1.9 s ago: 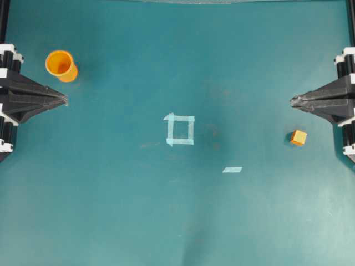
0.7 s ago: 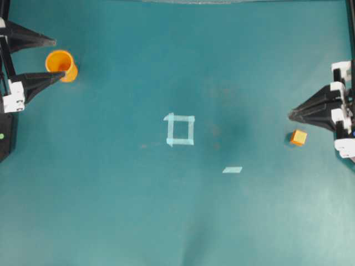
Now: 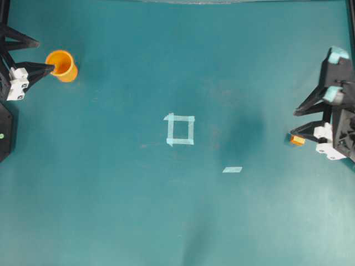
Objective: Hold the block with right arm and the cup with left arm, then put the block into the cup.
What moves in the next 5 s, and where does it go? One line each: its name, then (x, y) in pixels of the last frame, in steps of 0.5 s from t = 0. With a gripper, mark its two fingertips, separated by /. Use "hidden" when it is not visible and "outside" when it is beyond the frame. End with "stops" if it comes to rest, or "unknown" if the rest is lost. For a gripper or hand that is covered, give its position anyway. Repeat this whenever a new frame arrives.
orange cup: (62, 66) (62, 66) (62, 66) (62, 66) (62, 66) (62, 66) (62, 66) (64, 65) (68, 70) (97, 85) (136, 101)
orange block: (298, 137) (298, 137) (298, 137) (298, 137) (298, 137) (293, 137) (289, 136) (284, 135) (268, 131) (236, 120) (204, 109)
robot's left gripper: (40, 40)/(59, 69) (38, 46)/(57, 74) (40, 56)/(62, 77) (38, 55)/(62, 74) (37, 57)/(61, 76) (42, 65)/(64, 86) (54, 67)/(76, 87) (60, 61)/(83, 80) (64, 66)/(82, 81) (100, 80)/(113, 103) (140, 94)/(149, 120)
robot's right gripper: (292, 142)/(297, 110) (297, 146)/(303, 114) (299, 151)/(305, 120) (296, 154)/(303, 124) (294, 151)/(299, 128) (289, 150)/(294, 127) (286, 150)/(291, 127) (282, 149)/(288, 126) (267, 146)/(272, 123) (232, 135)/(235, 108) (199, 126)/(201, 98)

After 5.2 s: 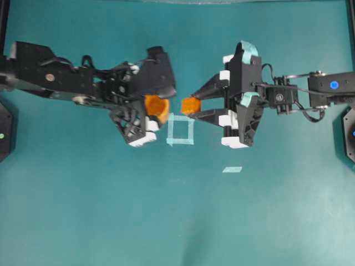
orange cup: (155, 109) (171, 112) (187, 116) stops
orange block: (191, 105) (189, 106) (187, 106) (187, 116) stops
robot's left gripper: (159, 100)/(165, 128) (189, 106)/(193, 135) (196, 104)/(200, 135) stops
robot's right gripper: (188, 124)/(190, 94) (183, 121)/(184, 91) stops

